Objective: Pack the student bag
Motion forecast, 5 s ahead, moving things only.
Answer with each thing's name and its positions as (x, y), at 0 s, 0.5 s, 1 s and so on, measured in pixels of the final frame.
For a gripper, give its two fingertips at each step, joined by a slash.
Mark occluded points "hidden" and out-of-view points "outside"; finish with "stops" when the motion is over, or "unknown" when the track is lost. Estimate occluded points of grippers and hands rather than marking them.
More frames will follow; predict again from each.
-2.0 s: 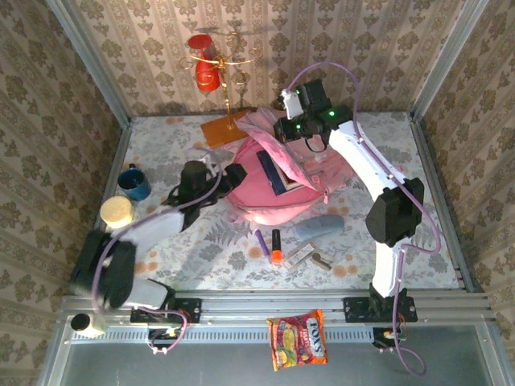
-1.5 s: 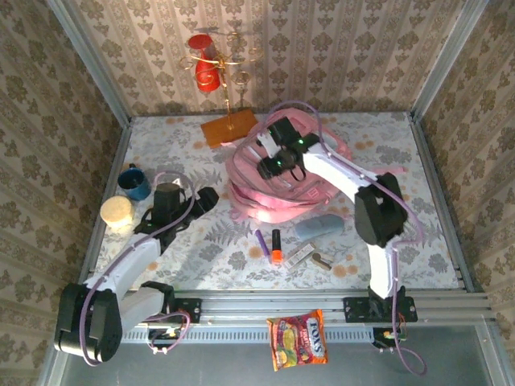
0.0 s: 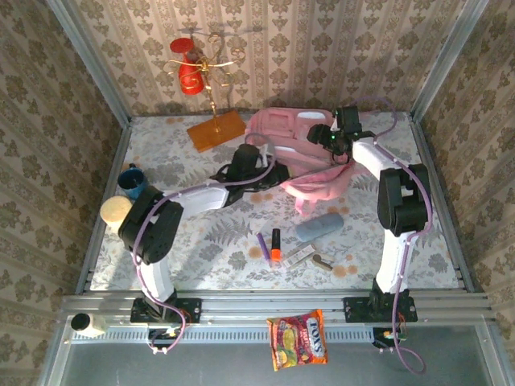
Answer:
pink backpack: (302, 155) (344, 166) (343, 166) (326, 164) (309, 162) (300, 162) (285, 156) (277, 150) (275, 144) (272, 144) (277, 150)
robot's left gripper: (291, 173)/(292, 173) (320, 188)/(331, 187) (288, 174)/(304, 171) (318, 197)/(332, 195) (260, 178)/(277, 177) (244, 184)/(261, 180) (224, 184)/(242, 181) (246, 185)/(262, 202) (261, 180)/(267, 194) (261, 178)/(261, 178) (254, 181)/(254, 181)
robot's right gripper: (312, 136)/(327, 144) (318, 134)/(334, 141) (379, 155)/(400, 169) (326, 127)/(343, 135) (332, 152)/(355, 160) (337, 176)/(355, 184) (325, 161)/(327, 162) (316, 135)/(317, 136) (315, 130)/(316, 132) (315, 122)/(328, 130) (312, 157)/(333, 155)

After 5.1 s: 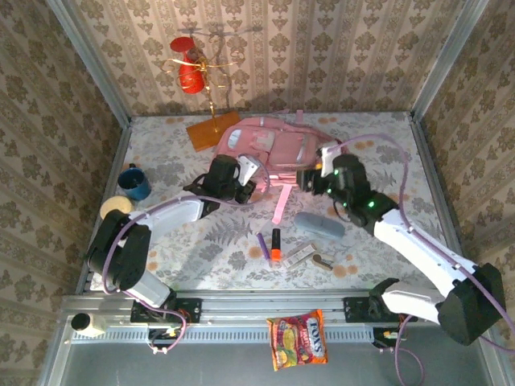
robot's right gripper: (300, 171)/(318, 167) (263, 204)/(276, 197) (264, 189)/(271, 187) (275, 192)/(276, 191) (278, 193)/(279, 193) (263, 196)/(272, 192) (268, 189)/(272, 187) (272, 191)/(272, 191) (270, 191)/(271, 191) stops

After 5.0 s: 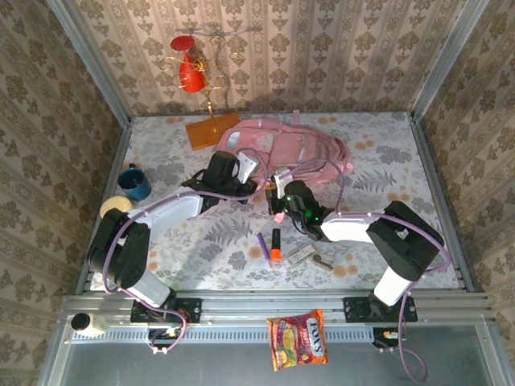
robot's left gripper: (256, 184)/(256, 184) (255, 185)/(255, 185) (257, 187)/(257, 187) (258, 187)/(259, 187) (258, 186)/(259, 186) (258, 186)/(259, 186) (258, 186)/(258, 186) (260, 188)/(260, 188) (260, 186)/(260, 187) (260, 186)/(261, 186) (266, 188)/(266, 188)
robot's right gripper: (269, 188)/(269, 188) (280, 194)/(280, 194) (272, 203)/(278, 202) (267, 195)/(277, 190) (272, 190)/(279, 187) (280, 190)/(281, 189) (295, 189)/(296, 189) (271, 195)/(281, 190) (274, 189)/(280, 187) (279, 187)/(280, 187) (290, 190)/(290, 190)

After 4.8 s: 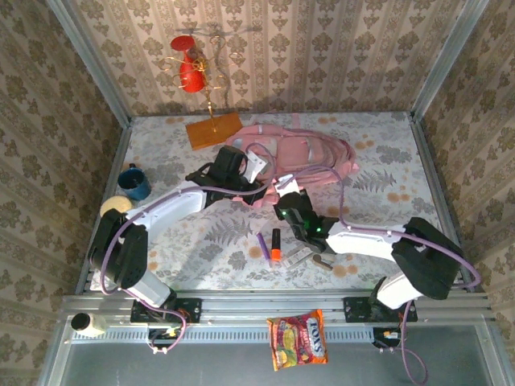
pink backpack: (289, 158) (288, 158) (278, 157) (275, 156) (275, 155) (277, 156) (279, 157) (276, 161) (272, 164) (263, 166) (251, 167)
red wine glass: (189, 67) (189, 67) (185, 67) (180, 69) stops
purple marker pen: (265, 250) (265, 250) (265, 250) (265, 250) (265, 250) (265, 250) (264, 250) (261, 252) (259, 254) (256, 257) (254, 259)
robot's left gripper: (265, 188)/(265, 188) (265, 187)/(266, 187) (251, 184)/(251, 185) (248, 186)/(248, 186) (251, 187)/(251, 187) (252, 187)/(252, 187) (252, 188)/(252, 189) (258, 182)/(271, 203) (283, 187)/(283, 187) (265, 188)/(266, 189) (246, 179)/(254, 195)
robot's right gripper: (286, 189)/(287, 189) (299, 189)/(300, 188) (329, 187)/(329, 187) (290, 204)/(299, 200) (283, 194)/(291, 190) (302, 189)/(303, 189) (326, 189)/(327, 189) (303, 198)/(304, 198) (303, 201)/(304, 201) (310, 191)/(311, 191) (300, 198)/(301, 197)

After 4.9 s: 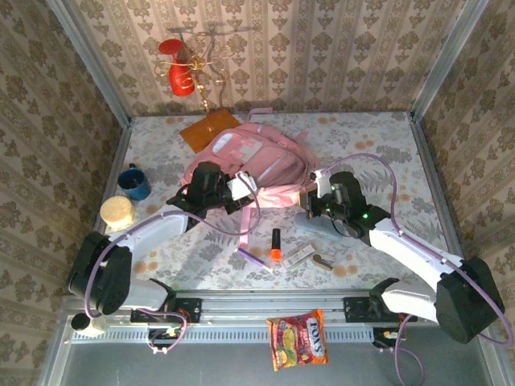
pink backpack: (253, 166) (246, 170) (245, 173) (242, 175) (244, 175) (242, 176) (242, 177) (242, 177) (241, 176) (240, 176) (265, 175)
robot's left gripper: (250, 183)/(254, 192) (269, 174)/(278, 199) (276, 200)/(277, 201) (262, 202)/(262, 203) (250, 184)/(257, 203) (268, 192)/(274, 213) (261, 209)/(261, 209) (241, 208)/(241, 209) (237, 203)/(237, 204) (238, 204)/(238, 204) (253, 201)/(253, 202)
robot's right gripper: (301, 195)/(301, 195) (291, 205)/(292, 204) (300, 207)/(301, 207) (307, 202)/(308, 202) (301, 202)/(302, 202) (287, 211)/(288, 210) (297, 205)/(297, 205) (301, 196)/(302, 196) (299, 188)/(300, 188) (301, 183)/(302, 183) (325, 184)/(326, 184)

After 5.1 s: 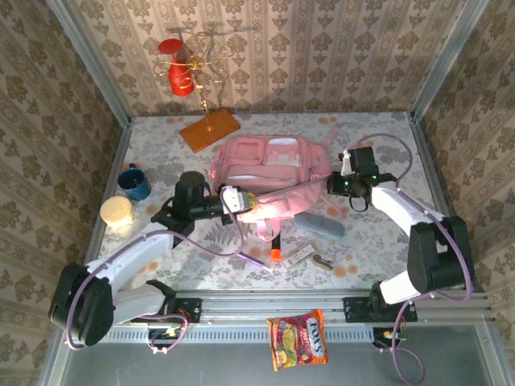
pink backpack: (271, 175) (289, 157) (283, 157) (284, 159) (283, 159) (276, 156) (271, 156) (269, 156) (269, 156) (271, 156) (276, 159)
robot's left gripper: (256, 199)/(256, 200) (237, 160)/(242, 169) (185, 150)/(207, 155) (240, 174)/(256, 177) (258, 189)/(269, 192) (271, 189)/(286, 192) (268, 181)/(287, 183) (267, 185)/(280, 187) (270, 187)/(277, 188) (273, 190)/(275, 190) (267, 187)/(268, 187)
robot's right gripper: (330, 184)/(331, 185) (330, 187)/(331, 188) (292, 198)/(296, 198) (317, 177)/(330, 180) (327, 175)/(345, 179) (329, 182)/(332, 184) (315, 184)/(316, 184) (316, 187)/(316, 187) (316, 186)/(317, 186) (318, 186)/(318, 187) (329, 188)/(330, 189)

